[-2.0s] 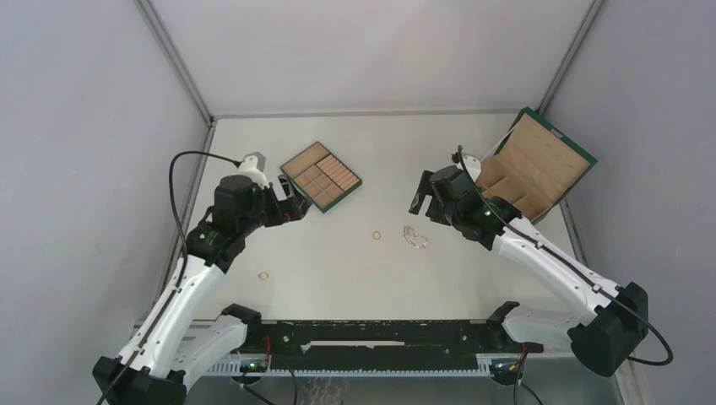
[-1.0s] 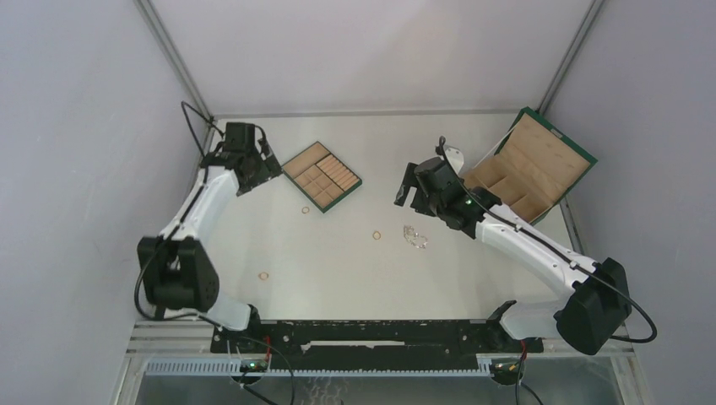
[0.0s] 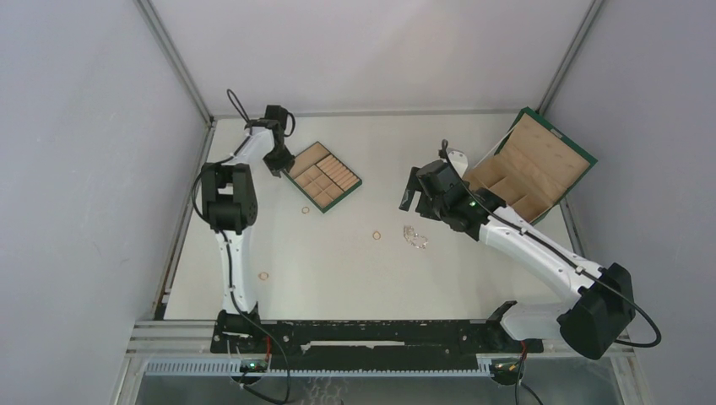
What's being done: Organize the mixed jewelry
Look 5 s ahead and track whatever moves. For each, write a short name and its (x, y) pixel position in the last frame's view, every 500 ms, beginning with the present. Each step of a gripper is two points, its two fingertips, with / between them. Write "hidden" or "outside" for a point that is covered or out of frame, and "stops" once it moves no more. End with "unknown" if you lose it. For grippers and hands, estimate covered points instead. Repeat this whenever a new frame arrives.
green jewelry tray with tan compartments: (321, 177) (329, 181) (355, 191) (363, 193) stops
robot's left gripper: (280, 175)/(287, 171) (293, 182)/(293, 182) (319, 195)/(319, 195) (325, 205)/(335, 194) (281, 211)/(295, 202) (267, 276)/(275, 269) (259, 283)/(263, 278) (254, 280)/(257, 276) (255, 275)/(258, 272) (259, 274)/(261, 272) (264, 271)/(266, 270)
robot's right gripper: (405, 201)/(436, 209) (405, 200)/(436, 208) (414, 201)/(445, 210) (421, 206)/(452, 215) (412, 202)/(443, 209) (403, 205)/(434, 210) stops

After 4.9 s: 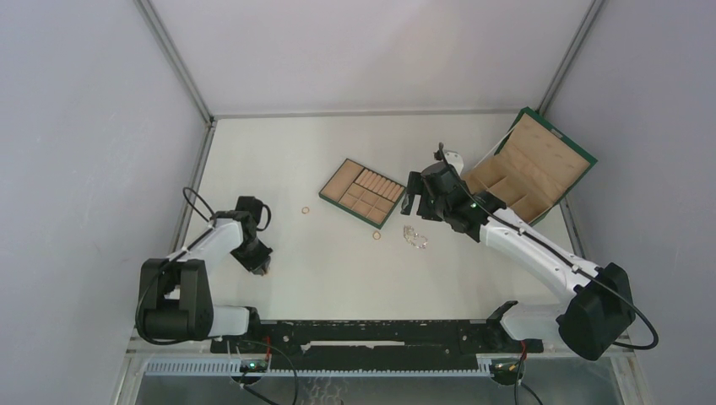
small gold ring: (265, 270) (279, 267) (293, 265) (302, 263) (302, 263) (301, 263) (300, 263) (300, 263) (316, 225) (328, 212) (339, 208)
robot's left gripper: (261, 273)/(263, 271) (296, 259)/(299, 257) (297, 238)/(303, 237) (296, 251)/(303, 252) (295, 255)/(303, 257) (293, 263)/(300, 263) (293, 264)/(296, 263) (296, 263)/(296, 263) (311, 226)/(311, 226) (329, 204)/(329, 204) (335, 208)/(335, 208)
robot's right gripper: (404, 205)/(434, 210) (403, 204)/(433, 209) (402, 205)/(432, 209) (398, 208)/(428, 212) (397, 209)/(426, 213) (397, 209)/(426, 214) (397, 209)/(426, 214) (396, 210)/(426, 214) (400, 201)/(427, 208) (347, 196)/(358, 200) (341, 199)/(349, 202)

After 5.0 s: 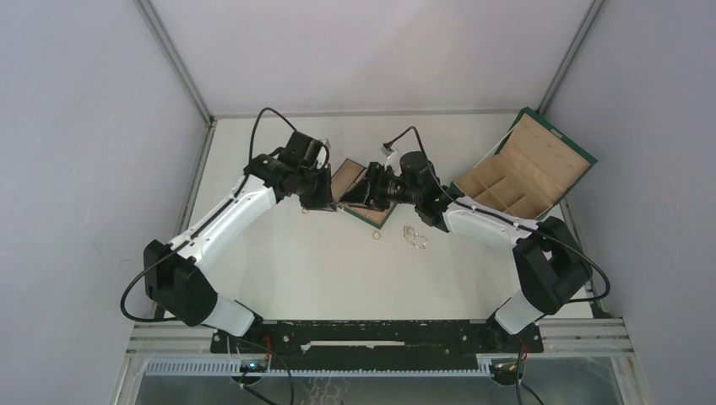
small gold ring: (339, 208) (339, 208) (338, 208) (341, 205) (351, 196) (360, 187) (364, 182) stops
robot's left gripper: (335, 208)/(335, 208) (337, 208)/(337, 208) (337, 208)/(337, 208) (333, 208)/(339, 207) (316, 179)/(334, 173) (351, 179)/(358, 176) (358, 180)/(361, 176) (360, 179)/(361, 177) (360, 180)/(361, 179) stops
robot's right gripper: (341, 199)/(349, 202) (342, 203)/(346, 205) (342, 206)/(344, 207) (343, 206)/(343, 206) (372, 181)/(372, 181) (372, 183)/(372, 183) (369, 180)/(369, 180) stops

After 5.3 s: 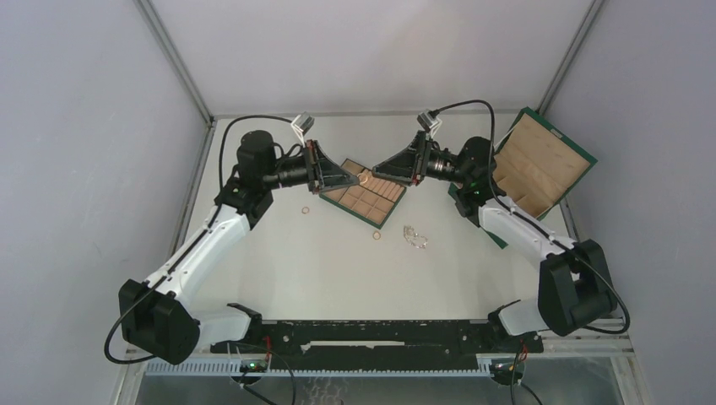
small gold ring: (364, 181) (357, 162) (355, 159) (355, 159) (354, 158) (354, 158) (362, 172) (368, 183) (366, 189) (365, 195) (364, 197)
robot's left gripper: (359, 179)/(359, 179) (352, 157)/(352, 157) (351, 159)/(351, 159) (350, 159)/(350, 159) (350, 158)/(350, 158) (350, 158)/(350, 158) (338, 170)/(344, 158) (348, 185)/(353, 178) (359, 191)/(362, 187) stops
robot's right gripper: (372, 169)/(372, 173) (364, 162)/(366, 165) (360, 157)/(362, 159) (356, 158)/(356, 159) (354, 157)/(354, 157) (354, 156)/(354, 156) (368, 155)/(368, 155) (372, 185)/(372, 185) (368, 192)/(368, 192) stops

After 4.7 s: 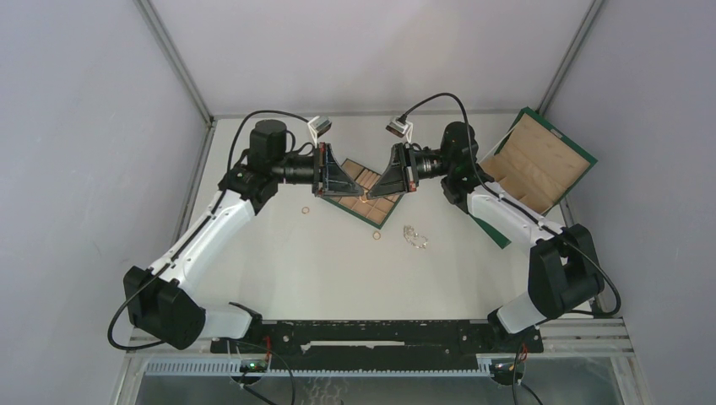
small gold ring: (365, 197) (364, 197) (356, 185) (350, 191) (348, 194) (352, 190) stops
robot's left gripper: (364, 192)/(364, 191) (364, 192)/(364, 192) (354, 183)/(354, 183) (346, 189)/(346, 189) (345, 192)/(345, 192) (349, 187)/(349, 187) stops
robot's right gripper: (367, 195)/(367, 195) (366, 194)/(366, 194) (376, 180)/(378, 180) (360, 204)/(373, 189) (356, 204)/(365, 191) (356, 200)/(364, 191) (352, 204)/(357, 198) (348, 202)/(352, 196) (347, 197)/(352, 190) (349, 190)/(351, 187) (351, 188)/(352, 186)

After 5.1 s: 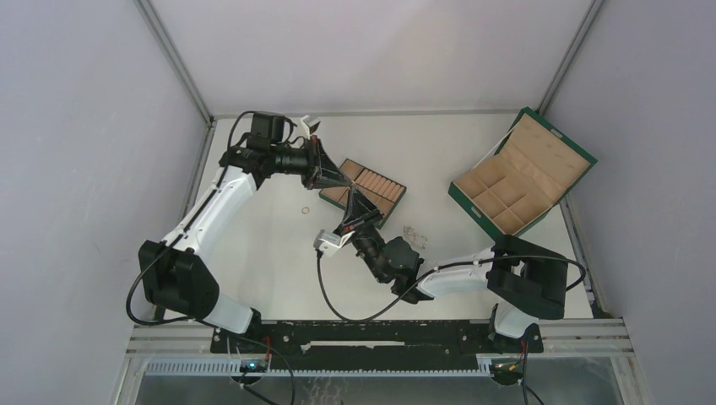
small gold ring: (354, 185) (354, 185) (354, 185) hidden hidden (401, 197) (404, 200) (404, 200) (404, 200) (399, 189) (395, 180)
robot's left gripper: (351, 182)/(351, 182) (352, 183)/(352, 183) (349, 188)/(357, 178) (324, 176)/(337, 161) (305, 169)/(325, 161) (320, 167)/(339, 167) (324, 181)/(335, 182) (330, 182)/(330, 182) (327, 196)/(327, 196) (330, 203)/(331, 203) (320, 191)/(331, 190)
robot's right gripper: (351, 188)/(352, 186) (352, 187)/(352, 187) (353, 187)/(353, 187) (379, 164)/(379, 164) (386, 183)/(386, 183) (401, 195)/(401, 195) (406, 197)/(406, 197) (406, 197)/(406, 197) (408, 196)/(408, 196) (405, 186)/(405, 186) (397, 177)/(397, 177)

